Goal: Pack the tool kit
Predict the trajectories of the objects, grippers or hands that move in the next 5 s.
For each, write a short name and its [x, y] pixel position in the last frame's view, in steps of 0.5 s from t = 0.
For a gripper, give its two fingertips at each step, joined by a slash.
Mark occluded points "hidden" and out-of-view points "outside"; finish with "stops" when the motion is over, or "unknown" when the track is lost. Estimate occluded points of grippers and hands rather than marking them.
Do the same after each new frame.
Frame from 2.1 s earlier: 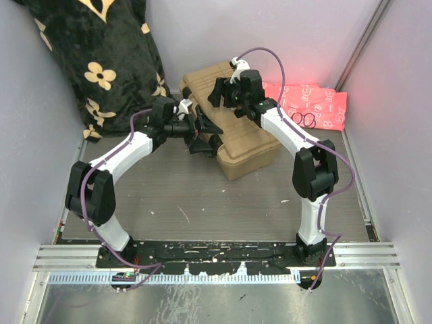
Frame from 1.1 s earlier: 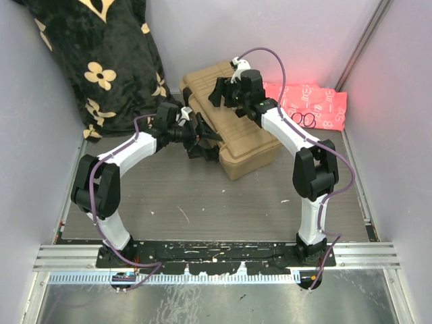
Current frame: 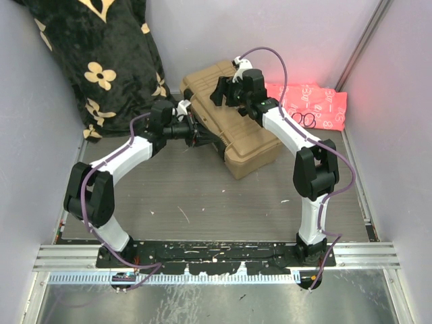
robot's left gripper: [218, 139]/[219, 138] [208, 150]/[214, 140] [203, 168]/[208, 158] [212, 154]/[213, 144] [226, 161]/[226, 152] [221, 158]/[223, 150] [219, 149]/[220, 141] [221, 149]/[221, 141] [222, 149]/[223, 140] [222, 149]/[226, 141] [222, 150]/[224, 146]

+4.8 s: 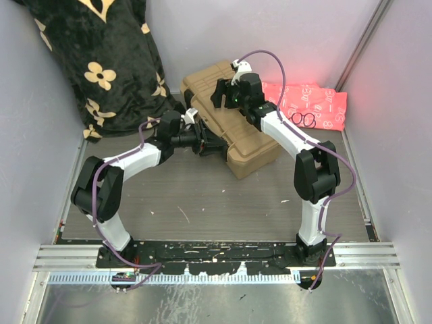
robot's left gripper: [223, 149]/[226, 144] [221, 149]/[224, 145] [223, 141]/[225, 140] [206, 152]/[211, 145] [212, 154]/[214, 144] [227, 161]/[229, 153] [226, 162]/[229, 155] [230, 157]/[232, 150] [231, 152]/[232, 144] stops

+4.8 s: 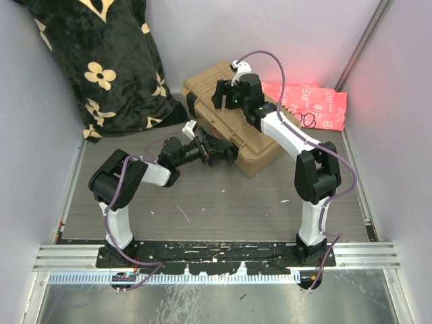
robot's left gripper: [229, 154]/[230, 144] [229, 154]/[230, 143] [232, 149]/[231, 139] [233, 149]/[233, 139] [237, 150]/[238, 140] [239, 152]/[244, 144] [236, 144]/[245, 138] [236, 141]/[243, 135] [202, 116]/[214, 114] [198, 112]/[213, 108] [205, 117]/[219, 111]
robot's right gripper: [212, 107]/[229, 105] [212, 107]/[229, 104] [213, 105]/[230, 103] [213, 105]/[230, 103] [214, 104]/[231, 102] [215, 103]/[232, 102] [215, 103]/[232, 102] [215, 103]/[232, 102] [217, 96]/[235, 96] [263, 81]/[283, 85] [279, 83]/[300, 87]

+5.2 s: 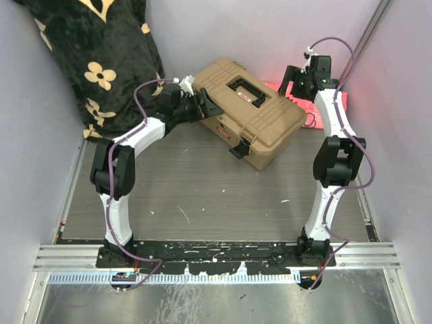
tan toolbox with black latches: [247, 113] [250, 117] [248, 119] [242, 124] [237, 131] stops
robot's left gripper: [210, 115]/[223, 110] [213, 111]/[226, 106] [211, 113]/[223, 107] [212, 123]/[224, 118] [202, 128]/[215, 121] [164, 99]/[170, 92] [178, 162]/[182, 150] [186, 171]/[192, 159] [197, 163]/[200, 152] [200, 163]/[202, 151] [203, 163]/[204, 152]
robot's right gripper: [277, 93]/[296, 97] [281, 105]/[300, 108] [259, 117]/[279, 117] [250, 127]/[270, 127] [242, 122]/[264, 123] [227, 117]/[248, 116] [223, 124]/[244, 123] stops

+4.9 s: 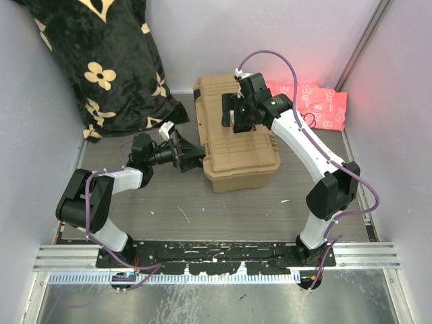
robot's right gripper: [222, 124]/[243, 122] [222, 124]/[243, 122] [225, 124]/[244, 123] [219, 124]/[238, 122] stops

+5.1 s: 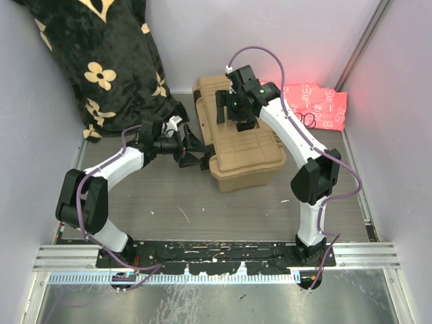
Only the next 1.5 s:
robot's left gripper: [203, 162]/[210, 151] [215, 161]/[219, 150] [213, 159]/[218, 148] [184, 147]/[200, 151]
robot's right gripper: [217, 123]/[236, 121] [218, 123]/[237, 121] [219, 122]/[238, 121] [215, 103]/[239, 102]

